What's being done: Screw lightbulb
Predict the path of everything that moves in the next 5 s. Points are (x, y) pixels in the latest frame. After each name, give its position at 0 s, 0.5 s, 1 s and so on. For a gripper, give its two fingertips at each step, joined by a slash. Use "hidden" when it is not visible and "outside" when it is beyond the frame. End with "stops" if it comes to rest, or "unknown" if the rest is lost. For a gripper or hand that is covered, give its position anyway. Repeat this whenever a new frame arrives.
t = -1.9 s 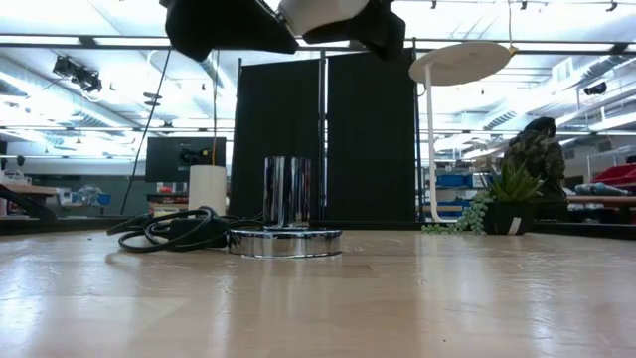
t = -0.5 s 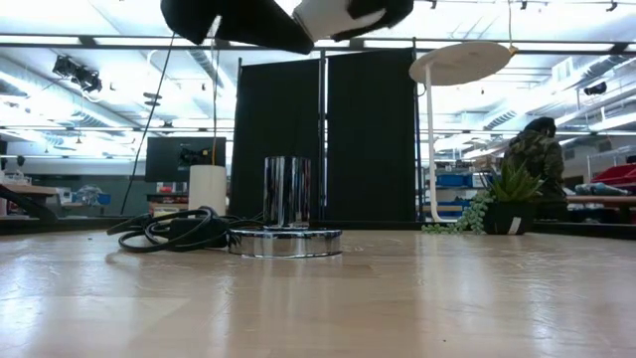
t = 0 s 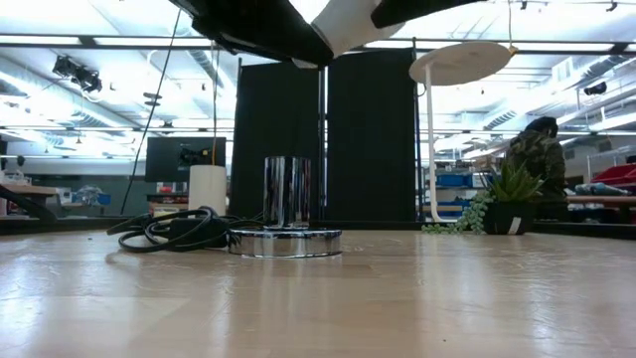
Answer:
white lightbulb: (354, 18) (358, 19) (361, 25) (362, 29) (362, 29) (362, 29) (364, 27) stops
robot's left gripper: (326, 71)/(330, 69) (327, 74)/(333, 70) (328, 82)/(334, 78) (331, 85)/(336, 81) (331, 84)/(337, 80) (331, 84)/(337, 80) (333, 80)/(339, 76) (333, 80)/(338, 76) (337, 74)/(343, 71) stops
robot's right gripper: (374, 24)/(332, 16) (367, 19)/(326, 22) (364, 54)/(316, 51) (347, 51)/(307, 42) (337, 49)/(310, 43) (336, 48)/(309, 42) (357, 41)/(321, 42) (359, 25)/(319, 34) (348, 36)/(317, 40) stops

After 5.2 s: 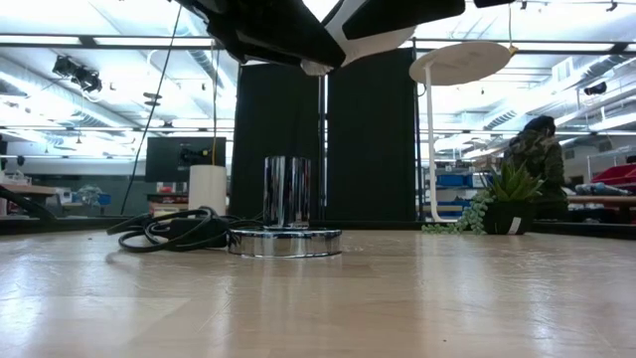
white lightbulb: (366, 23) (396, 49) (409, 66) (403, 66) (397, 66) (392, 67) (410, 81) (429, 95) (443, 106) (437, 102) (445, 82)
chrome lamp base: (285, 212) (285, 212) (285, 212) (308, 212) (332, 212) (355, 213) (382, 213) (410, 213) (432, 213) stops
coiled black power cord: (176, 230) (176, 230) (176, 230) (196, 231) (216, 232) (237, 233) (266, 233) (295, 233) (319, 233) stops
robot's left gripper: (337, 73)/(345, 67) (309, 101)/(315, 100) (222, 153)/(226, 154) (260, 183)/(268, 184) (296, 213)/(309, 218) (347, 211)/(366, 221) (394, 183)/(414, 186) (403, 190)/(423, 190) (425, 191)/(453, 193) (431, 196)/(454, 198) (432, 196)/(453, 199)
robot's right gripper: (344, 39)/(318, 42) (385, 70)/(352, 72) (393, 85)/(363, 91) (358, 60)/(339, 75) (362, 68)/(342, 84) (372, 76)/(353, 95) (407, 112)/(391, 130) (431, 119)/(413, 139) (441, 117)/(421, 139) (426, 110)/(408, 134) (432, 83)/(414, 110)

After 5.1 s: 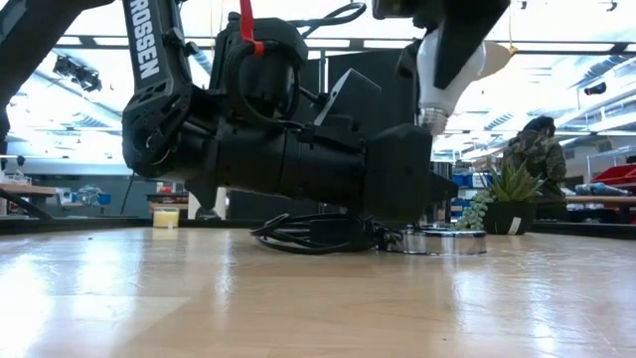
white lightbulb: (447, 77) (443, 83) (440, 89) (437, 99) (437, 116) (437, 119) stops
chrome lamp base: (432, 213) (438, 213) (443, 213) stops
robot's left gripper: (432, 196)/(454, 199) (445, 198)/(465, 201) (451, 197)/(470, 200) (449, 199)/(469, 201) (447, 201)/(467, 202) stops
robot's right gripper: (440, 88)/(420, 114) (447, 95)/(413, 120) (467, 94)/(416, 114) (469, 132)/(418, 149) (460, 145)/(407, 155) (452, 160)/(403, 168) (448, 162)/(410, 170) (431, 164)/(421, 172) (412, 165)/(431, 173) (403, 167)/(440, 173) (401, 163)/(438, 173)

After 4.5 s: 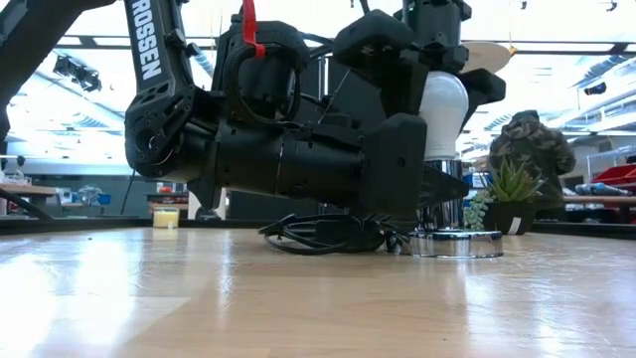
robot's right gripper: (403, 167)/(440, 173) (401, 163)/(438, 173) (406, 141)/(421, 156) (458, 132)/(405, 148) (486, 140)/(399, 144) (466, 159)/(393, 158) (466, 159)/(404, 160) (466, 157)/(408, 162) (458, 153)/(415, 164) (430, 155)/(426, 165) (416, 161)/(447, 166)

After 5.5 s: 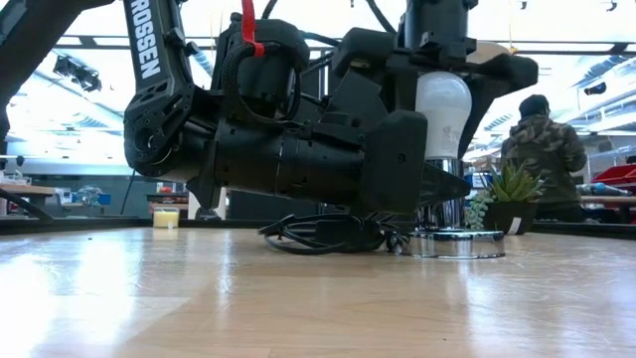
robot's right gripper: (405, 163)/(455, 166) (408, 164)/(460, 166) (392, 155)/(456, 160) (404, 133)/(450, 144) (456, 127)/(414, 144) (478, 132)/(394, 138) (472, 154)/(387, 152) (490, 158)/(398, 160) (473, 161)/(399, 164) (472, 160)/(410, 166) (469, 157)/(419, 169)

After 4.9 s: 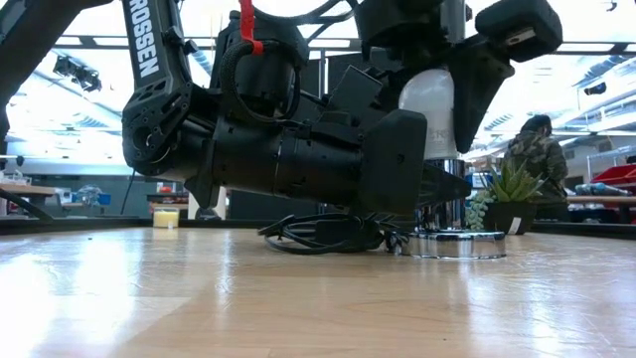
robot's right gripper: (470, 158)/(417, 168) (447, 158)/(428, 171) (416, 162)/(438, 171) (400, 164)/(445, 171) (395, 163)/(442, 170) (405, 136)/(449, 148) (428, 121)/(435, 145) (471, 121)/(407, 139) (483, 150)/(394, 149) (478, 154)/(396, 159) (458, 154)/(401, 160)

